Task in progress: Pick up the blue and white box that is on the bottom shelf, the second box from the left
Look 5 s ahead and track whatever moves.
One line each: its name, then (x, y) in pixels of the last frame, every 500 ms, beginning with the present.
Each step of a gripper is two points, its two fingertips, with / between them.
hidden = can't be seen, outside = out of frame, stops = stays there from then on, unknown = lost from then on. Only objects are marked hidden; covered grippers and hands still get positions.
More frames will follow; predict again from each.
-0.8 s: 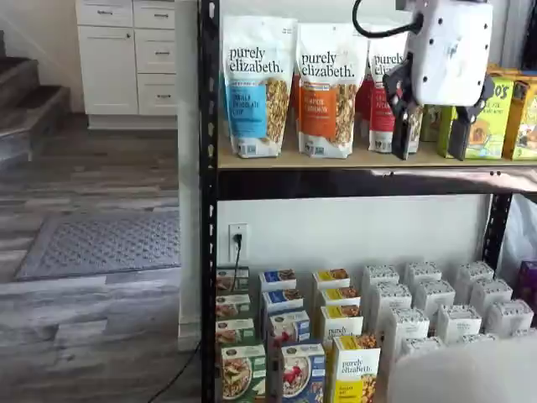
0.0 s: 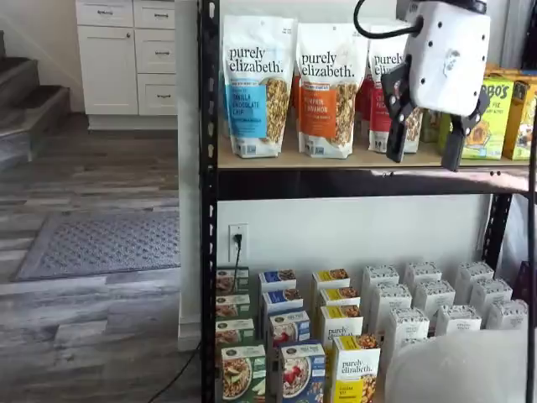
white gripper with black fingers: (395, 161)/(451, 170) (383, 179)/(437, 186) (371, 202)/(424, 207) (363, 223)/(415, 228) (355, 243)/(406, 247) (343, 263)/(392, 266) (331, 281)/(378, 283) (325, 295)/(370, 297) (324, 305)/(369, 306) (324, 315)/(368, 316) (320, 319)/(363, 319)

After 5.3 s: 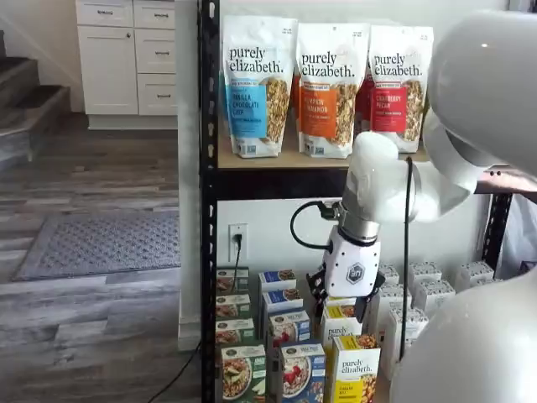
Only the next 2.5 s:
white gripper with black fingers: (318, 322)/(360, 322) (320, 325)/(360, 325) (320, 330)/(358, 332) (314, 334)/(352, 336) (308, 337)/(345, 337) (302, 340)/(338, 338)

